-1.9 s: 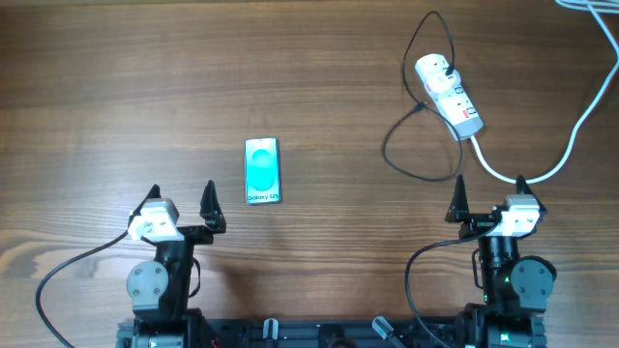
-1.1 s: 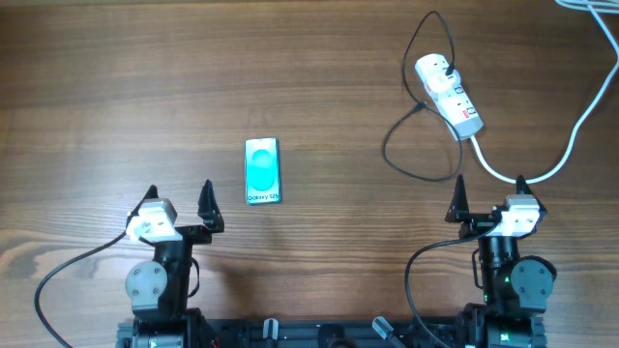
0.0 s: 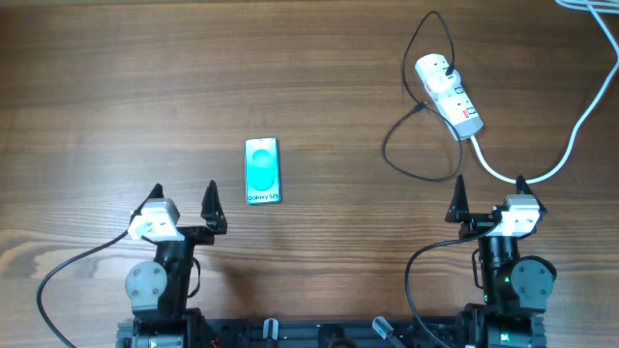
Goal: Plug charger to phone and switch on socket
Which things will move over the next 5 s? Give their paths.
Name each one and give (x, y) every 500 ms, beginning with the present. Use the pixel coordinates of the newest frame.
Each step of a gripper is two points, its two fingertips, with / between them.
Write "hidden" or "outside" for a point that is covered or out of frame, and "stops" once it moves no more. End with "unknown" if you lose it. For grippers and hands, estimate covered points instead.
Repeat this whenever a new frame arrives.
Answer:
robot's left gripper: (162, 185)/(212, 183) (160, 179)/(212, 178) (168, 128)/(220, 125) (221, 134)/(270, 135) (237, 154)/(283, 154) (241, 175)/(284, 173) (240, 176)/(283, 172) (242, 176)/(277, 170) (242, 175)/(278, 170) (241, 174)/(283, 169) (237, 173)/(279, 169)

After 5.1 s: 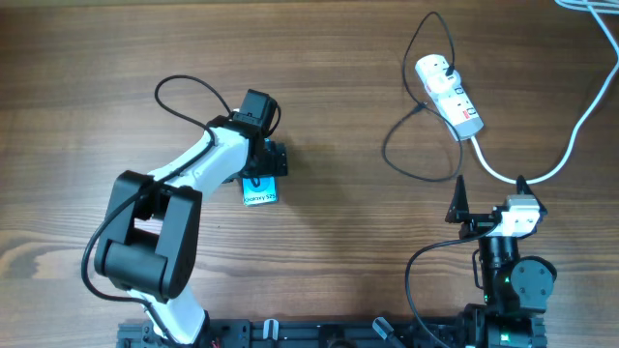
robot's left gripper: (238, 173)/(278, 169) (245, 174)/(271, 170) (246, 175)/(272, 171) (251, 178)/(277, 174) (252, 175)/(278, 170) (256, 172)/(282, 168) (255, 176)/(288, 171) (258, 177)/(282, 173) (257, 178)/(282, 173) (256, 176)/(280, 171) (252, 167)/(278, 161)

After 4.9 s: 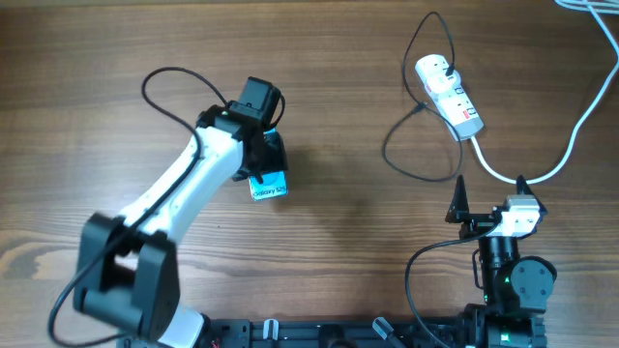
turquoise Galaxy phone: (264, 164) (271, 159) (278, 153) (283, 146) (288, 143) (289, 143) (292, 138) (297, 137) (302, 141) (305, 148) (305, 148)
robot's left gripper: (252, 168)/(278, 163) (259, 162)/(285, 153) (266, 164)/(289, 147) (271, 160)/(290, 138) (276, 156)/(293, 134) (277, 157)/(295, 134) (279, 153)/(296, 130) (287, 152)/(304, 129) (295, 153)/(313, 131) (292, 159)/(310, 137) (292, 158)/(310, 136)
robot's right gripper: (461, 177)/(517, 177) (461, 177)/(519, 176) (449, 178)/(498, 175) (433, 177)/(448, 181) (372, 192)/(388, 181) (307, 154)/(325, 144) (291, 163)/(307, 151) (289, 153)/(303, 145) (293, 151)/(302, 145) (297, 148)/(301, 146) (300, 146)/(301, 146)

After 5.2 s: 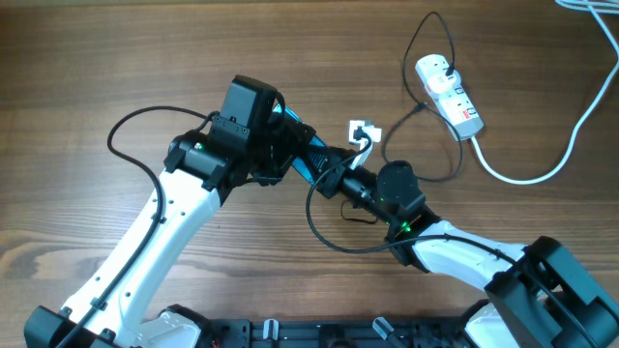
turquoise Galaxy phone: (305, 148) (303, 151) (304, 157) (298, 167) (298, 163) (298, 162) (298, 161) (300, 157) (299, 154) (295, 154) (289, 154)
robot's left gripper: (292, 158)/(310, 136) (280, 164)/(313, 127) (235, 156)/(268, 120) (242, 161)/(272, 123) (268, 172)/(292, 135) (280, 167)/(291, 140) (290, 166)/(298, 148) (293, 152)/(294, 151) (294, 148)/(294, 147) (285, 141)/(285, 140) (283, 143)/(284, 142)
robot's right gripper: (300, 146)/(301, 146) (297, 151)/(298, 151) (311, 157)/(311, 159) (305, 166)/(304, 168) (303, 160)/(303, 162) (303, 160)/(303, 162) (303, 158)/(302, 160) (303, 156)/(303, 158) (304, 153)/(304, 156) (303, 153)/(301, 168) (317, 145)/(332, 164)

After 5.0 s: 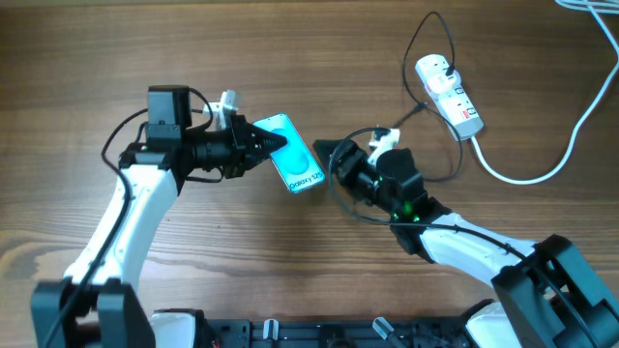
turquoise Galaxy phone: (288, 154) (292, 161) (292, 162) (292, 162) (292, 163) (292, 164) (287, 162) (278, 158) stops
robot's left gripper: (284, 144)/(284, 143) (289, 151)/(289, 151) (289, 151)/(289, 151) (289, 152)/(289, 151) (289, 152)/(289, 152) (289, 153)/(289, 152) (288, 153)/(288, 153) (271, 146)/(271, 146) stops
robot's right gripper: (317, 143)/(334, 160) (345, 126)/(376, 138) (394, 94)/(426, 110) (391, 110)/(419, 122) (401, 98)/(427, 111) (394, 105)/(408, 109) (366, 130)/(371, 129) (356, 128)/(379, 125) (357, 116)/(378, 116) (365, 113)/(366, 113) (372, 142)/(373, 142)

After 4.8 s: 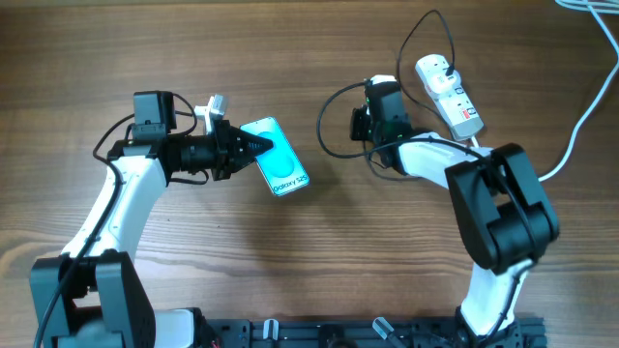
turquoise Galaxy phone: (275, 157) (275, 157) (275, 157) (275, 157) (273, 138) (272, 117) stops
black charger cable: (416, 108) (418, 126) (419, 128) (418, 129) (407, 137) (394, 143) (390, 141) stops
robot's left gripper: (271, 146)/(271, 146) (271, 147)/(271, 146) (271, 147)/(271, 146) (271, 147)/(271, 147) (271, 128)/(271, 128) (269, 106)/(269, 106) (270, 105)/(270, 105) (270, 107)/(270, 107) stops
robot's right gripper: (365, 119)/(365, 119) (380, 155)/(381, 155) (379, 166)/(384, 166) (378, 171)/(379, 171) (347, 192)/(347, 192) (317, 203)/(317, 202) (307, 187)/(307, 187) (303, 181)/(303, 181) (302, 177)/(302, 177) stops

